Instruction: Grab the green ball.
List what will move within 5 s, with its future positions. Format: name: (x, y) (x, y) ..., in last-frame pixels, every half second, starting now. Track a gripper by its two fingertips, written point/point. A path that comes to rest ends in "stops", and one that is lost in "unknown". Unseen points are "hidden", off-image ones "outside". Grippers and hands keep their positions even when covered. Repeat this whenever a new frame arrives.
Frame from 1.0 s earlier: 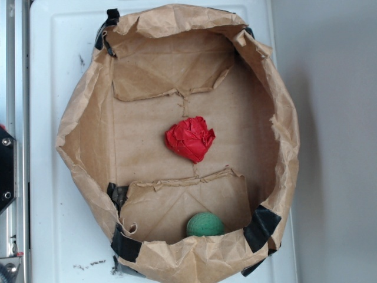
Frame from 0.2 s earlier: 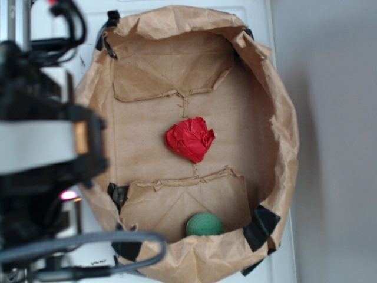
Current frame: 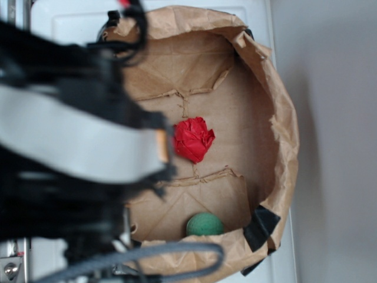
green ball: (206, 231) (206, 231) (206, 231) (206, 231) (206, 231) (206, 231) (206, 232) (225, 227) (206, 238) (181, 230) (179, 217)
black robot gripper: (115, 198)/(115, 100) (174, 188)/(189, 103) (190, 150)/(211, 85) (185, 175)/(221, 128) (180, 200)/(231, 170) (175, 219)/(227, 192) (180, 223)/(231, 200) (207, 217)/(255, 196) (168, 215)/(219, 195) (160, 198)/(210, 175) (180, 190)/(233, 165)

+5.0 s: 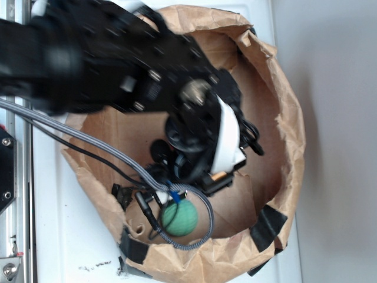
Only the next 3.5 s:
green ball: (179, 217) (178, 217) (177, 218) (174, 221) (170, 220) (187, 204) (219, 179) (203, 159)
black robot gripper: (180, 190)/(233, 165) (170, 203)/(223, 184) (160, 216)/(213, 202) (155, 221)/(204, 212) (152, 220)/(192, 211) (170, 206)/(205, 194) (201, 183)/(236, 165) (186, 166)/(218, 144)

